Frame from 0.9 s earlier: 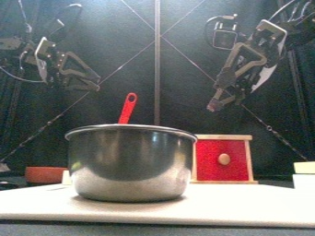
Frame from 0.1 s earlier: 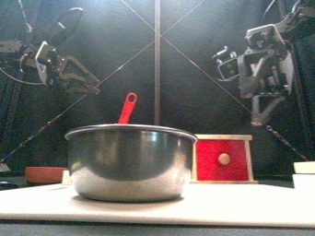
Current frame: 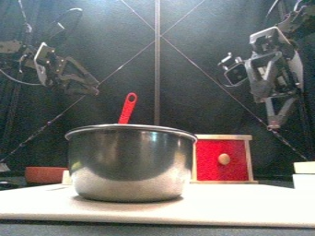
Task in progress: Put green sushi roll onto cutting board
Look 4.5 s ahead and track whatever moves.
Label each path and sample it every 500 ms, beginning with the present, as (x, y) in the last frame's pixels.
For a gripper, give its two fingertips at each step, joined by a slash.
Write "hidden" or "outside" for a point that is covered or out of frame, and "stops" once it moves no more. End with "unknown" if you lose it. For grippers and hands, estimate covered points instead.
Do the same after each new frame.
green sushi roll: hidden hidden hidden hidden hidden (267, 140) (237, 148) (224, 174) stops
robot's left gripper: (95, 88)/(96, 79) (92, 94)/(92, 87) (92, 95)/(92, 89) (91, 96)/(91, 91) (91, 96)/(90, 91) (91, 96)/(90, 90) (90, 98)/(90, 92) (87, 101)/(87, 96) (87, 102)/(87, 96) (87, 102)/(89, 94)
robot's right gripper: (245, 93)/(257, 121) (301, 115)/outside (306, 148)/outside (310, 177)/outside (313, 179)/outside (239, 129)/(271, 140) (207, 152)/(241, 161) (198, 168)/(242, 178) (194, 153)/(236, 164) (217, 130)/(243, 143)

